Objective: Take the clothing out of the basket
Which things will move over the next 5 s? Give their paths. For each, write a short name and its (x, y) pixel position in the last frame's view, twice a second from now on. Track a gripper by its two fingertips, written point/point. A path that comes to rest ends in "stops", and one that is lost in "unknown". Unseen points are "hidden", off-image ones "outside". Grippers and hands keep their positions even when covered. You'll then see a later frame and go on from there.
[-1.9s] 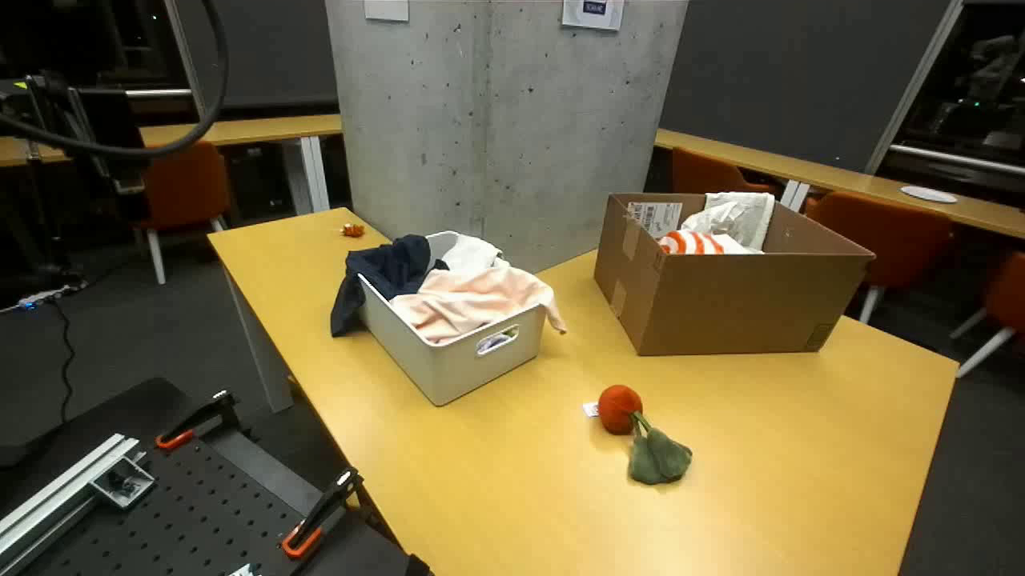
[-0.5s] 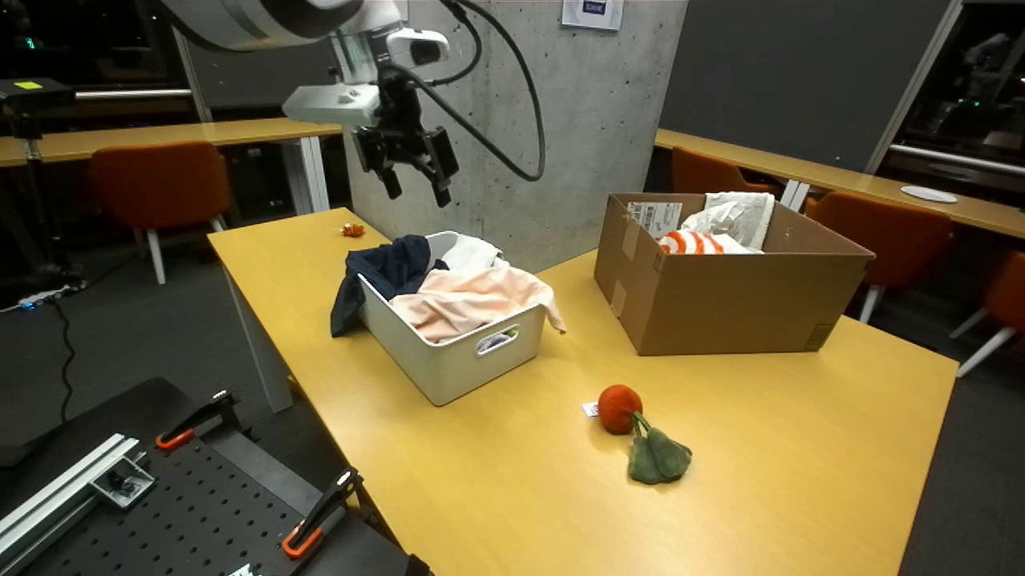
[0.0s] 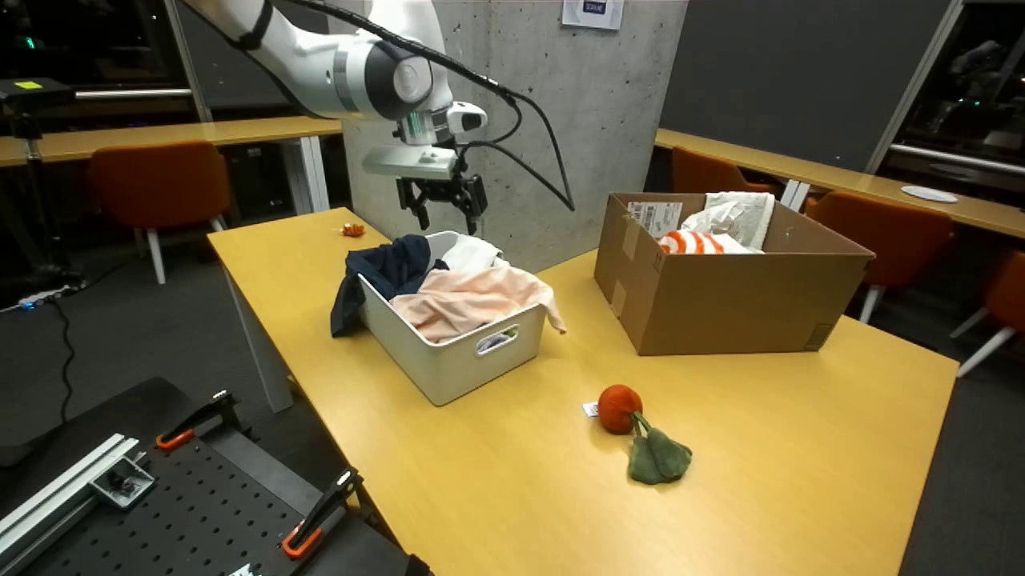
peach garment: (476, 301) (476, 301) (477, 303) (477, 304) (477, 303) (477, 303) (498, 300) (525, 297) (576, 360) (611, 420) (617, 450)
brown plush toy: hidden hidden hidden hidden hidden hidden hidden (548, 267) hidden (644, 416) (650, 434)
red plush radish with green leaves: (642, 435) (642, 435) (642, 435) (642, 435) (642, 435) (642, 435) (642, 435) (642, 435) (663, 457) (674, 470) (681, 480)
gripper: (472, 232)/(428, 228) (466, 259)/(425, 256) (449, 282)/(409, 281) (457, 301)/(421, 301) (454, 301)/(440, 301) (456, 294)/(453, 293) (496, 247)/(492, 247) (574, 252)/(569, 251) (652, 320)/(647, 318) (680, 383)/(675, 379) (689, 460)/(684, 455)

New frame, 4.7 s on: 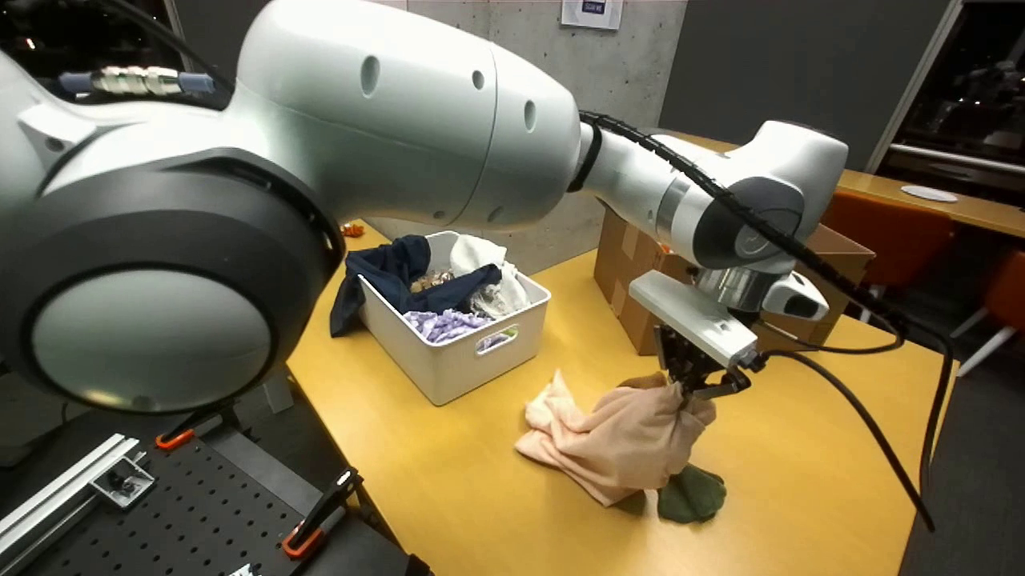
peach garment: (618, 437) (615, 462) (613, 488) (610, 512) stops
brown plush toy: (644, 416) (655, 449) (667, 483) (677, 514) stops
red plush radish with green leaves: (673, 470) (689, 489) (705, 508) (721, 525) stops
gripper: (679, 407)/(674, 403) (699, 520)/(695, 514) outside/(722, 574) (712, 404)/(673, 368) (600, 239)/(560, 223) (479, 190)/(443, 188) (452, 235)/(418, 235) (488, 273)/(453, 273) (494, 292)/(459, 292) (496, 306)/(460, 307) (488, 322)/(462, 321)

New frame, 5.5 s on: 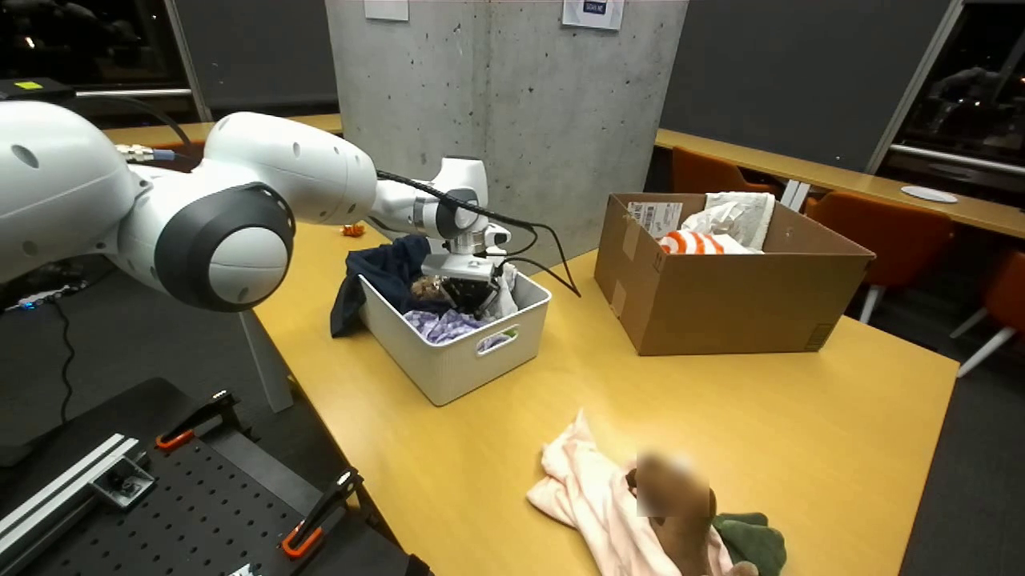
navy blue garment: (399, 282) (402, 282) (416, 265) (434, 263) (454, 267) (490, 291) (528, 293) (564, 277) (600, 293) (585, 357) (554, 356)
purple checkered garment: (450, 328) (458, 321) (477, 293) (505, 286) (537, 288) (578, 305) (607, 301) (650, 275) (696, 273) (640, 330) (592, 355)
white ruffled garment: (489, 282) (494, 276) (516, 253) (556, 268) (602, 298) (641, 331) (679, 317) (734, 265) (797, 240) (710, 257) (614, 272)
gripper: (476, 322)/(470, 321) (500, 287)/(496, 286) (528, 209)/(524, 209) (561, 169)/(557, 169) (625, 213)/(621, 212) (681, 274)/(676, 272) (702, 264)/(698, 262) (763, 140)/(757, 138) (834, 80)/(825, 79) (698, 152)/(693, 151) (600, 192)/(596, 191)

